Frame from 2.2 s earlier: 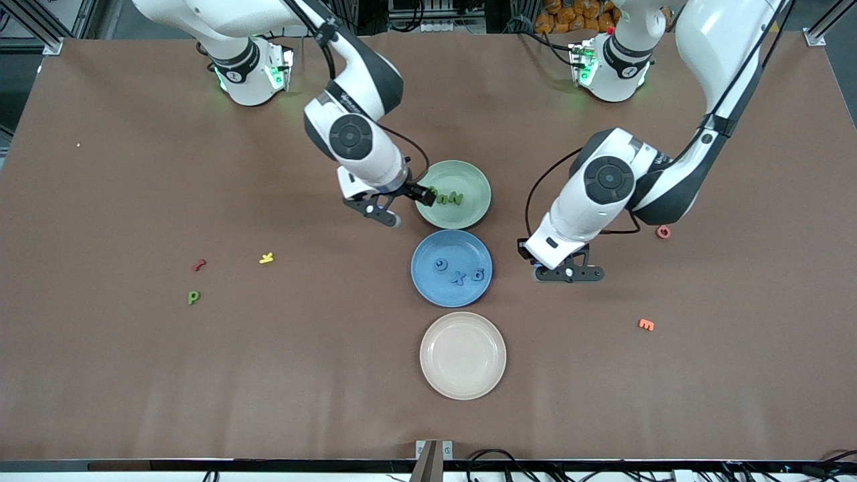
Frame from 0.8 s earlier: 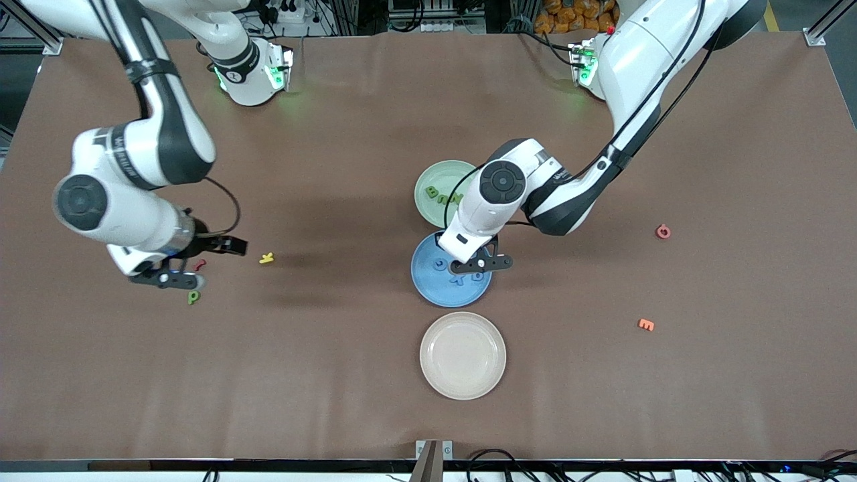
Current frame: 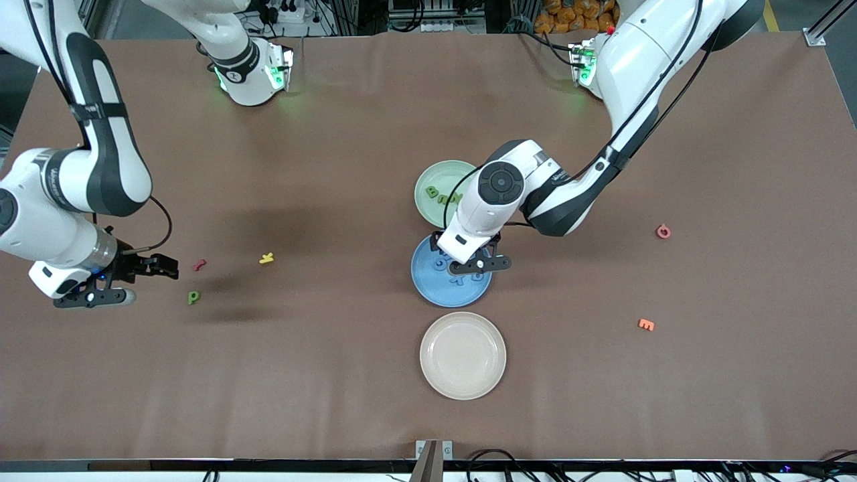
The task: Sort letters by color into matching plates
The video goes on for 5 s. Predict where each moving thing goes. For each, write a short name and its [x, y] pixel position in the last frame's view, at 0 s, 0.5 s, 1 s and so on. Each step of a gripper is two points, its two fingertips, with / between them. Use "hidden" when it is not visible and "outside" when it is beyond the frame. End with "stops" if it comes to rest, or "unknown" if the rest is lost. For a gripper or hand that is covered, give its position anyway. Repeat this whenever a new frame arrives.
robot's left gripper: [442, 251]/[474, 247] [461, 266]/[499, 263] [528, 280]/[569, 274] [574, 273]/[616, 266] [598, 245]/[640, 240] [626, 225]/[671, 221] [673, 199]/[722, 193] [710, 183]/[763, 179] [713, 195]/[768, 194] [722, 187]/[780, 186] [747, 175]/[804, 172]
robot's right gripper: [135, 279]/[175, 276] [150, 299]/[184, 292] [162, 304]/[191, 298] [170, 302]/[197, 296] [178, 297]/[202, 292] [184, 299]/[203, 295] [189, 299]/[199, 297] [189, 298]/[199, 296] [204, 300]/[214, 299] [248, 295]/[258, 296] [307, 272]/[316, 275]

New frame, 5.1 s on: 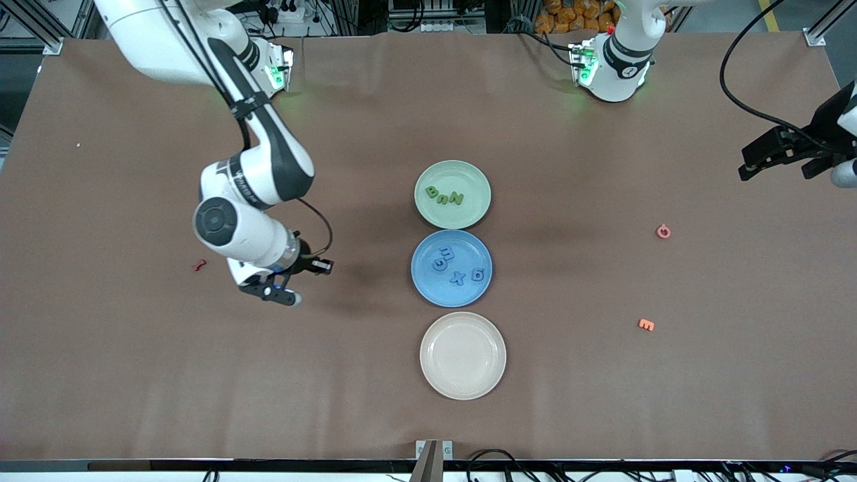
robot's left gripper: [742, 177]/[800, 175] [711, 181]/[768, 181] [723, 194]/[781, 193] stops
robot's right gripper: [318, 267]/[327, 270] [376, 235]/[386, 238] [431, 200]/[441, 203] [449, 179]/[459, 182] [438, 176]/[459, 182] [417, 184]/[452, 197] [353, 205]/[391, 218] [294, 219]/[336, 226] [229, 200]/[276, 205] [168, 194]/[217, 194] [93, 192]/[145, 189]

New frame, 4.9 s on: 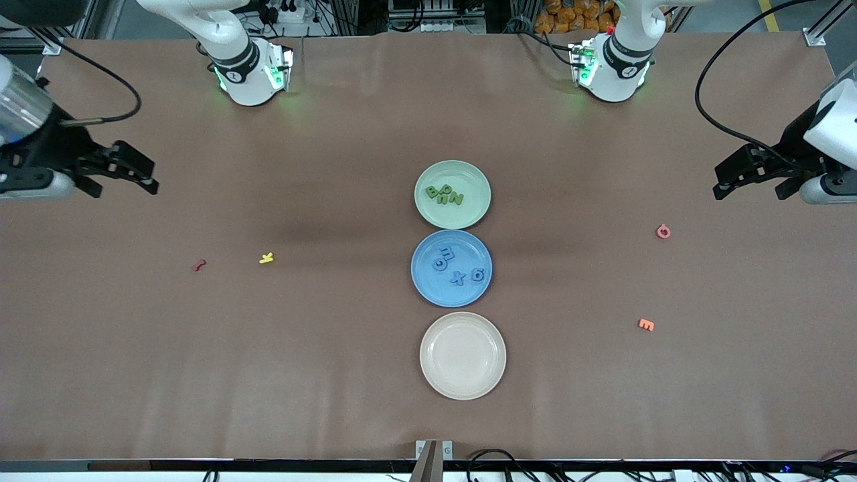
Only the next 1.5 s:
robot's right gripper: [102, 193]/[154, 190] [49, 181]/[108, 177] [42, 157]/[103, 154] [64, 160]/[120, 160]

